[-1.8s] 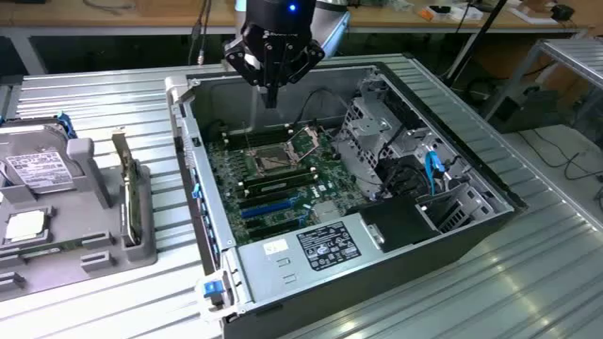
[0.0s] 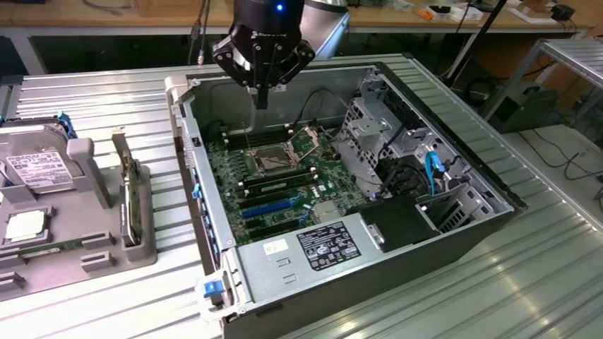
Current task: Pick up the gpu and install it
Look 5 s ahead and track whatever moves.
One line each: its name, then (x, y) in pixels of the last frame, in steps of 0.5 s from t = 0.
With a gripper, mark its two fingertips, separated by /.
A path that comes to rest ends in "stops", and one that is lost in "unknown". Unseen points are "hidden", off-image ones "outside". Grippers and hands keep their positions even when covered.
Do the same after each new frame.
gripper: (259, 104)/(259, 104) (255, 104)/(255, 104) (251, 105)/(250, 105) (247, 105)/(246, 105) (240, 106)/(240, 106) (232, 107)/(232, 107) (225, 108)/(225, 108) (217, 109)/(216, 109) (205, 111)/(205, 111) (195, 112)/(195, 112) (184, 113)/(183, 113)

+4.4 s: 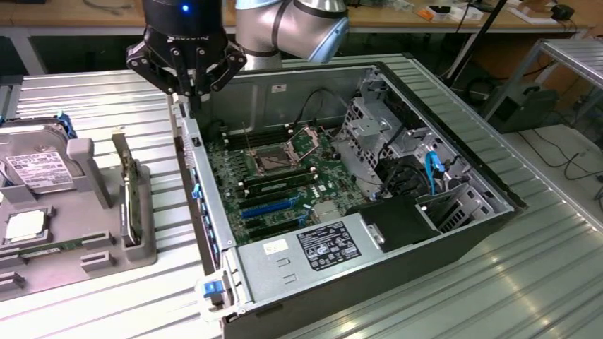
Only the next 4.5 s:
gripper: (197, 112)/(197, 112) (186, 113)/(186, 113) (174, 115)/(174, 115) (160, 117)/(159, 117) (146, 118)/(145, 118) (125, 121)/(125, 121) (106, 124)/(105, 124) (100, 124)/(100, 124) stops

